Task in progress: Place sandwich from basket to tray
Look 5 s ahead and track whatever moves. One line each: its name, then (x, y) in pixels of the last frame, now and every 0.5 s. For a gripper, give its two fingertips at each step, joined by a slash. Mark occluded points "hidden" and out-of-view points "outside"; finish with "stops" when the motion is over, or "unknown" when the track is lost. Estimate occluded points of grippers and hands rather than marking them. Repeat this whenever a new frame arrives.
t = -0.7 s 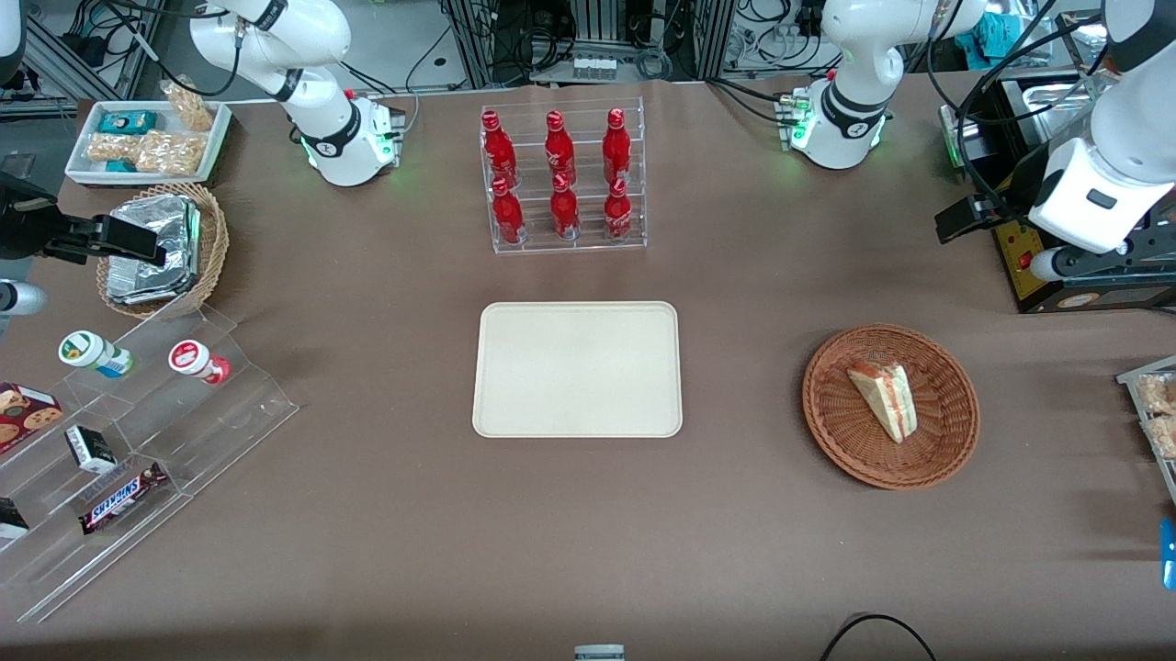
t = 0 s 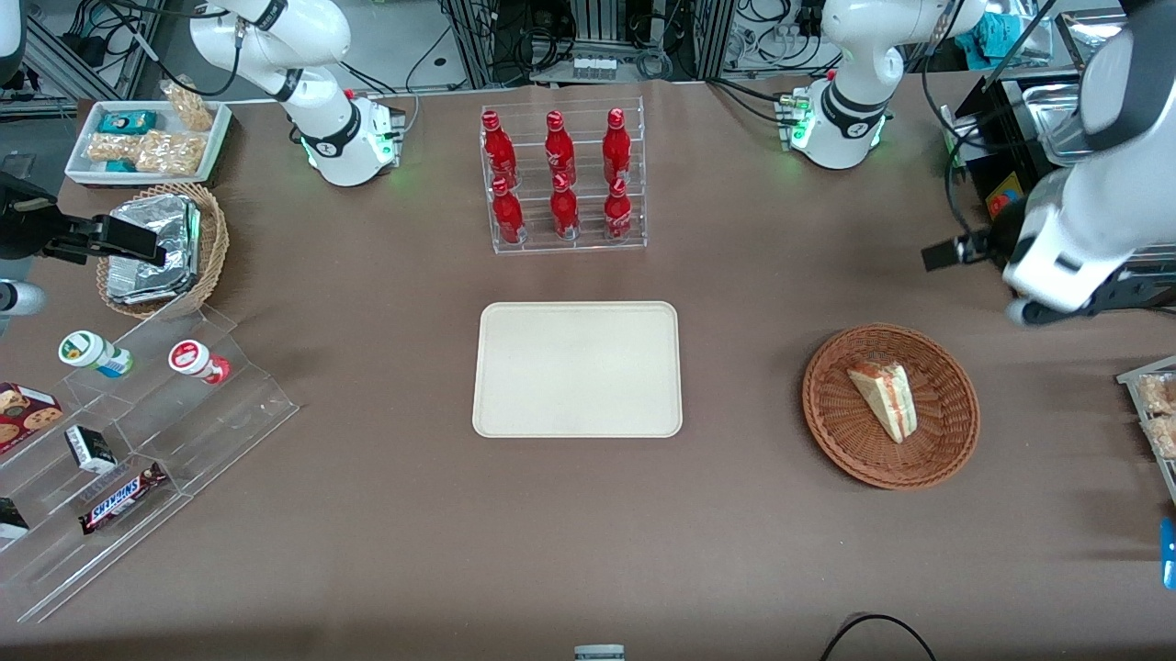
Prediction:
triangular sandwich: (886, 398) (886, 398) (886, 398) (886, 398) (886, 398) (886, 398) (886, 398) (886, 398) (888, 400) (897, 411) (837, 397)
gripper: (930, 262)/(997, 244) (910, 342)/(965, 324) (900, 362)/(950, 344) (892, 383)/(939, 364) (880, 387)/(924, 366) (870, 384)/(914, 363) (863, 383)/(906, 363) (864, 387)/(906, 367) (871, 386)/(894, 375) (888, 395)/(897, 391) (844, 378)/(853, 375)

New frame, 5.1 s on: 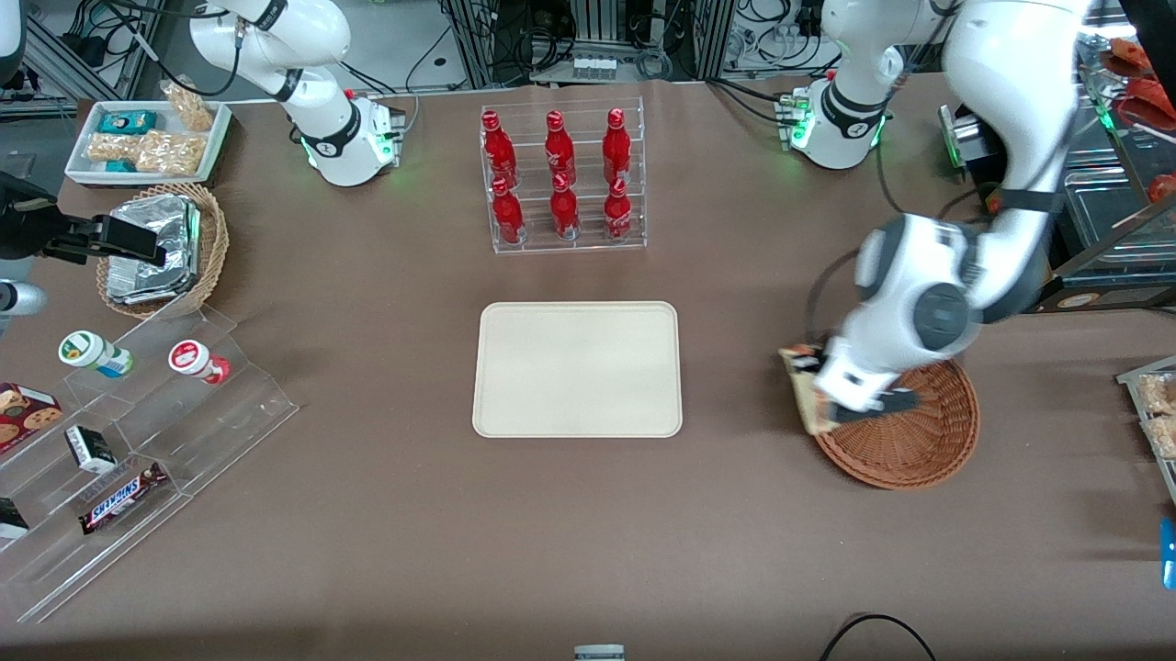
triangular sandwich: (812, 389) (668, 382) (628, 382) (601, 379) (587, 380) (580, 376) stops
gripper: (805, 367)/(815, 366) (660, 348)/(671, 347) (609, 352)/(623, 352) (591, 352)/(607, 351) (572, 352)/(592, 351) (556, 360)/(606, 356) (663, 395)/(719, 378) (827, 365)/(891, 349) (958, 304)/(1028, 287) (953, 292)/(1022, 276) (941, 275)/(1010, 260)

